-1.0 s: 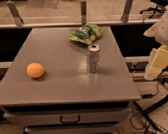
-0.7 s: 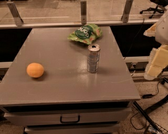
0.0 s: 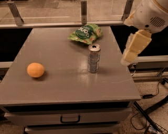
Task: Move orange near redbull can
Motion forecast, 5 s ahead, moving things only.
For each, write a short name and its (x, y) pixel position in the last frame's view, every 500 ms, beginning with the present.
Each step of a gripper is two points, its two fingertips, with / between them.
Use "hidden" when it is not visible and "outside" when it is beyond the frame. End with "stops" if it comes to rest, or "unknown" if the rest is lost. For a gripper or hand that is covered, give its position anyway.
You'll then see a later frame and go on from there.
orange: (35, 70) (35, 70) (35, 70) (35, 70) (35, 70) (35, 70) (35, 70) (35, 70) (36, 71) (44, 64) (58, 57)
robot gripper with yellow fingers: (125, 63)/(125, 23) (96, 61)/(98, 24) (71, 63)/(74, 27) (56, 71)/(58, 35) (49, 77)/(50, 41) (43, 82)/(44, 46) (37, 85)/(38, 49) (36, 83)/(37, 57) (36, 79)/(36, 65) (44, 72)/(45, 59) (58, 64)/(59, 52)

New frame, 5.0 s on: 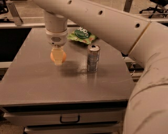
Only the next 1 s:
orange: (58, 57) (69, 56) (75, 58)
robot gripper with yellow fingers: (58, 64)/(59, 52) (69, 63)/(69, 51) (75, 65)/(75, 53)

